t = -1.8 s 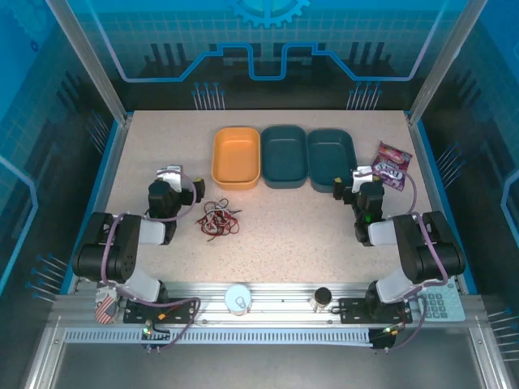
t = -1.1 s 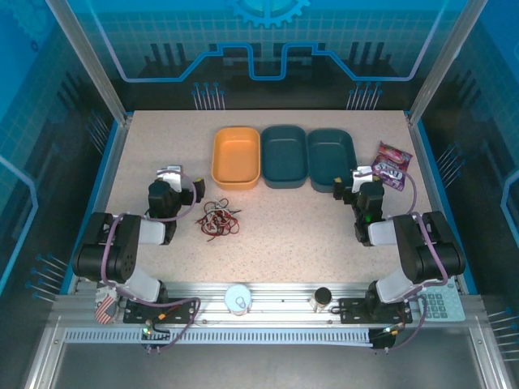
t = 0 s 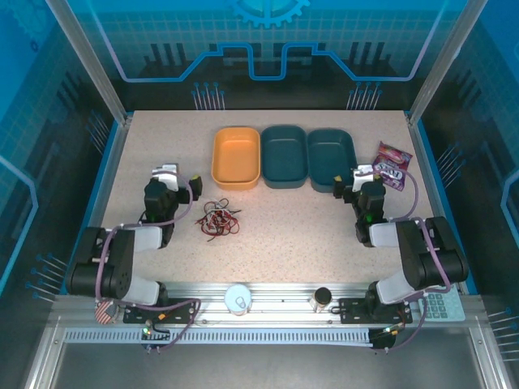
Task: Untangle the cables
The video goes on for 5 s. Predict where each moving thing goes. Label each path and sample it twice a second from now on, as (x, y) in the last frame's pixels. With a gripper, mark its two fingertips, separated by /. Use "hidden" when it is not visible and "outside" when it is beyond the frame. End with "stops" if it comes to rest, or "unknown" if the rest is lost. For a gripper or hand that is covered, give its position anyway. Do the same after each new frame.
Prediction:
tangled cable bundle: (218, 219) (218, 219) (218, 219) (222, 221) (232, 226) stops
red cable: (220, 222) (220, 222) (220, 222) (224, 224) (234, 228) stops
red cable: (221, 224) (221, 224) (221, 224) (224, 226) (234, 230) stops
red cable: (219, 224) (219, 224) (219, 224) (223, 226) (233, 230) (236, 231) stops
robot's left gripper: (168, 175)/(195, 176) (153, 165)/(181, 159) (185, 197)/(208, 190) (210, 219)/(221, 215) (244, 222)/(248, 222) (251, 211)/(264, 213) (204, 210)/(223, 202) (208, 218)/(224, 210) (216, 216)/(228, 209) (216, 210)/(229, 204) (218, 217)/(230, 210)
robot's right gripper: (340, 177)/(369, 176) (347, 160)/(378, 162) (305, 176)/(337, 174) (267, 198)/(287, 196) (267, 203)/(284, 204) (281, 202)/(297, 203) (260, 209)/(274, 209) (247, 215)/(254, 214) (245, 213)/(250, 213) stops

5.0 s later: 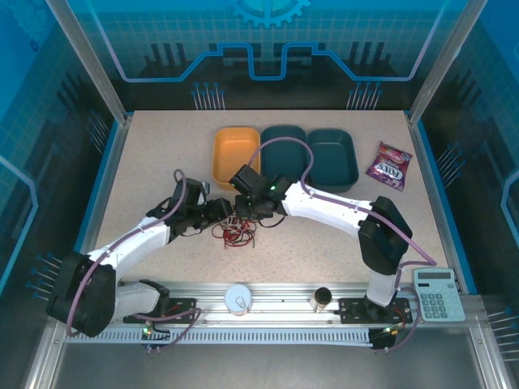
tangled cable bundle: (235, 226) (235, 226) (235, 226) (235, 226) (235, 226) (235, 226) (235, 226) (237, 225) (241, 223) (246, 220) (245, 223)
red cable: (238, 227) (238, 227) (238, 227) (238, 227) (238, 227) (238, 227) (238, 227) (241, 222) (247, 213) (260, 183) (286, 157)
red cable: (238, 231) (238, 231) (238, 231) (238, 231) (238, 231) (238, 231) (238, 231) (240, 229) (245, 226) (253, 221) (253, 220)
red cable: (237, 232) (237, 232) (237, 232) (237, 232) (237, 232) (237, 232) (237, 232) (239, 231) (244, 229) (253, 225) (253, 225)
robot's left gripper: (218, 217)/(230, 210) (221, 219)/(229, 215) (222, 220)/(229, 217) (222, 220)/(228, 217) (223, 220)/(228, 218) (223, 220)/(227, 218) (224, 220)/(228, 218) (224, 220)/(227, 218) (224, 220)/(225, 220) stops
robot's right gripper: (242, 213)/(248, 213) (245, 216)/(252, 216) (246, 213)/(253, 213) (247, 213)/(253, 213) (242, 214)/(248, 214) (240, 214)/(247, 214) (238, 215)/(246, 215) (246, 213)/(246, 213) (266, 191)/(267, 191) (282, 160)/(283, 160) (302, 129)/(303, 129)

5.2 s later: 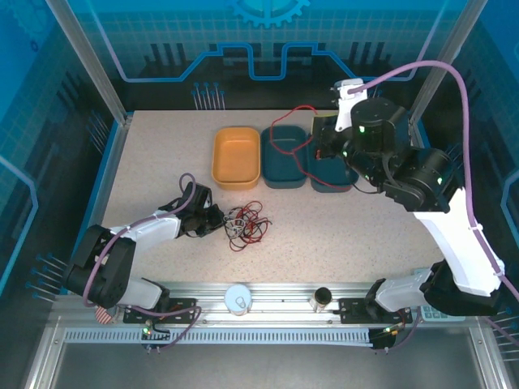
red cable: (301, 148) (329, 135) (333, 140) (331, 151) (330, 159) stops
robot's left gripper: (221, 223)/(224, 222) (213, 211)/(226, 205) (198, 213)/(222, 202) (196, 210)/(221, 200) (196, 209)/(221, 199) (197, 209)/(221, 199) (197, 209)/(221, 198) (202, 204)/(225, 193) (215, 211)/(234, 203) (216, 221)/(234, 213) (218, 221)/(235, 214)
robot's right gripper: (317, 119)/(318, 119) (345, 103)/(346, 103) (347, 99)/(347, 99) (339, 116)/(339, 116) (339, 143)/(340, 143) (342, 158)/(342, 158) (338, 158)/(349, 158) (324, 147)/(341, 147) (273, 185)/(288, 183) (263, 218)/(275, 217) (265, 229)/(275, 230)

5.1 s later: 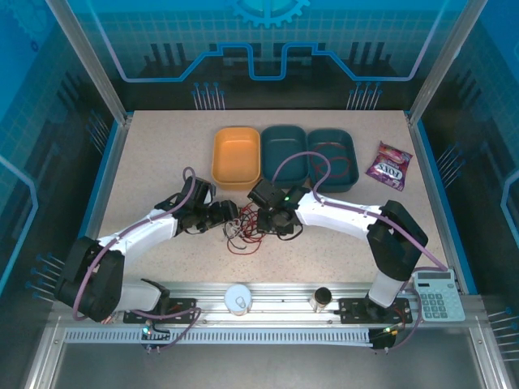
red cable: (252, 220) (252, 220) (251, 221) (259, 217) (266, 212) (272, 203) (272, 169) (276, 139) (302, 128) (329, 124) (329, 137)
red cable: (253, 226) (253, 226) (252, 226) (257, 225) (261, 223) (265, 221) stops
robot's left gripper: (218, 221)/(235, 214) (218, 221)/(235, 214) (221, 221)/(234, 215) (225, 220)/(227, 219) (218, 221)/(219, 221) (211, 217)/(211, 217) (211, 216)/(211, 215) (210, 215)/(214, 213) (202, 210)/(223, 199) (196, 208)/(219, 195) (192, 207)/(216, 195)
robot's right gripper: (264, 228)/(274, 229) (264, 231)/(269, 232) (264, 229)/(265, 229) (267, 217)/(267, 217) (287, 203)/(287, 203) (294, 185)/(295, 185) (283, 151)/(283, 151) (289, 134)/(290, 134) (322, 116)/(323, 116) (345, 107)/(345, 107) (338, 107)/(338, 107)

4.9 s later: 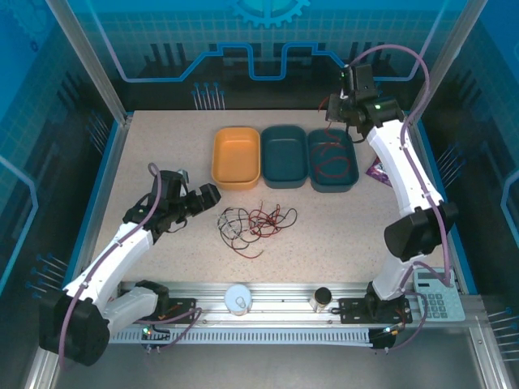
red cable: (328, 134) (330, 150) (330, 164) stops
red cable: (266, 221) (266, 221) (266, 221) (266, 221) (266, 221) (266, 221) (266, 221) (266, 221) (264, 217) (259, 206) (257, 203)
robot's left gripper: (192, 207)/(216, 195) (188, 207)/(212, 195) (187, 207)/(211, 195) (185, 206)/(209, 194) (185, 206)/(209, 194) (186, 205)/(210, 193) (190, 204)/(214, 192) (190, 204)/(214, 193) (193, 204)/(216, 192) (198, 201)/(220, 191) (220, 200)/(241, 195)
robot's right gripper: (339, 108)/(339, 108) (342, 124)/(342, 124) (336, 152)/(336, 152) (333, 162)/(340, 163) (339, 152)/(352, 154) (300, 180)/(313, 180) (269, 209)/(280, 209) (271, 216)/(280, 216) (271, 211)/(272, 211) (259, 182)/(259, 182) (253, 179)/(254, 179)

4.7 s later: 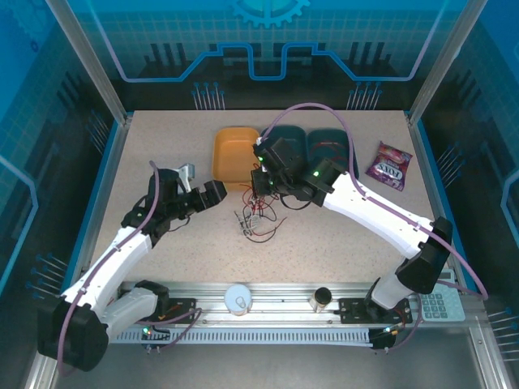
tangled cable bundle: (257, 215) (255, 219) (254, 221) (252, 223) (250, 223) (248, 223) stops
red cable: (257, 201) (258, 205) (257, 207) (256, 208) (256, 208) (257, 206) (262, 196) (276, 178) (292, 159) (306, 150) (319, 145)
robot's left gripper: (205, 198)/(225, 189) (228, 205)/(249, 200) (236, 204)/(257, 201) (237, 211)/(258, 206) (234, 215)/(253, 210) (229, 218)/(246, 214) (227, 220)/(244, 216) (226, 221)/(242, 217) (225, 221)/(242, 216) (223, 216)/(242, 211) (211, 214)/(236, 207)
robot's right gripper: (257, 180)/(258, 179) (253, 182)/(254, 182) (251, 188)/(252, 188) (250, 191)/(250, 191) (250, 192)/(251, 192) (253, 192)/(254, 192) (266, 178)/(267, 178) (278, 159)/(278, 159) (309, 129)/(310, 129) (337, 115)/(337, 115) (336, 107)/(337, 107)

